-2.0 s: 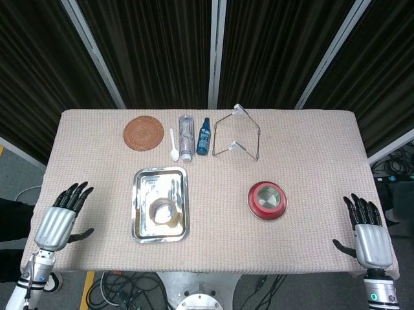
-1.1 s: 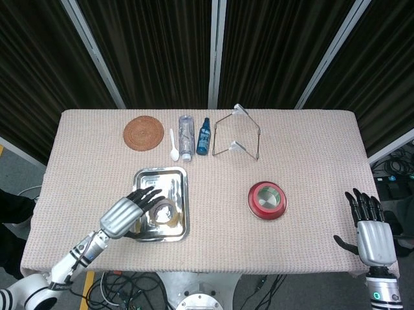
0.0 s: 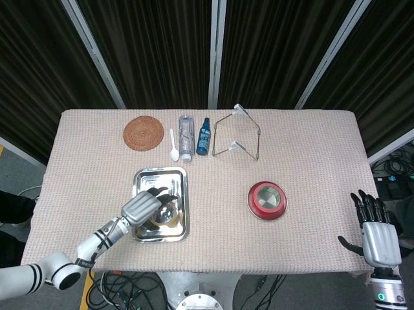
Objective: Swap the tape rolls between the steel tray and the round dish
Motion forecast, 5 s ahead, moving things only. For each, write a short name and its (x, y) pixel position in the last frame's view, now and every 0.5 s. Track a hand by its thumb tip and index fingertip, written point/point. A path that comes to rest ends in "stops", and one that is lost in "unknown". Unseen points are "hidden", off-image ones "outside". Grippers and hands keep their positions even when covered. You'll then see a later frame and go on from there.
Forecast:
yellowish clear tape roll: (164, 212) (179, 200) (203, 186) (213, 181) stops
red tape roll: (268, 200) (268, 200) (268, 200) (268, 200) (268, 200) (268, 200) (268, 200) (266, 199) (259, 198) (227, 211) (208, 216)
left robot hand: (157, 227)/(177, 198) (171, 214)/(192, 186) (195, 199)/(215, 173) (202, 194)/(224, 167) (169, 198)/(186, 164) (104, 211)/(107, 170) (87, 228)/(85, 186) (87, 229)/(85, 187) (86, 228)/(84, 186) (81, 226)/(77, 185) (78, 227)/(72, 187)
right robot hand: (338, 236)/(351, 193) (344, 235)/(360, 192) (350, 236)/(367, 194) (350, 236)/(369, 193) (332, 231)/(340, 188) (292, 222)/(282, 179) (269, 219)/(253, 179) (267, 218)/(254, 177) (262, 215)/(249, 174) (233, 226)/(212, 190) (216, 232)/(190, 199)

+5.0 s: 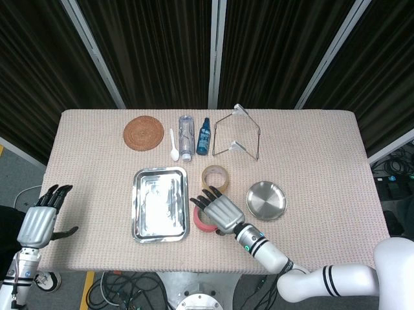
yellowish clear tape roll: (215, 180) (215, 180) (215, 180) (215, 179) (226, 181) (267, 197) (266, 199) stops
left robot hand: (78, 227)/(72, 187) (78, 227)/(72, 187) (79, 225)/(72, 183) (79, 225)/(72, 184) (81, 226)/(76, 184) (88, 226)/(85, 185) (90, 227)/(88, 186) (121, 231)/(129, 190) (172, 233)/(195, 200) (195, 232)/(227, 207) (196, 231)/(228, 209)
right robot hand: (216, 232)/(190, 199) (223, 213)/(199, 176) (224, 194)/(204, 158) (216, 194)/(197, 160) (228, 196)/(209, 159) (269, 212)/(255, 172) (271, 215)/(257, 174) (298, 209)/(297, 163) (341, 203)/(360, 156) (358, 205)/(384, 159) (360, 206)/(386, 161)

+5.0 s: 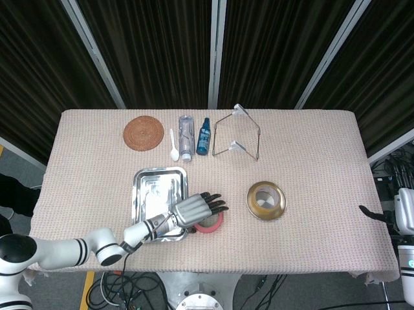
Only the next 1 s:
red tape roll: (207, 216) (206, 212) (180, 201)
left robot hand: (196, 231)/(228, 209) (195, 226)/(224, 205) (170, 216)/(195, 191)

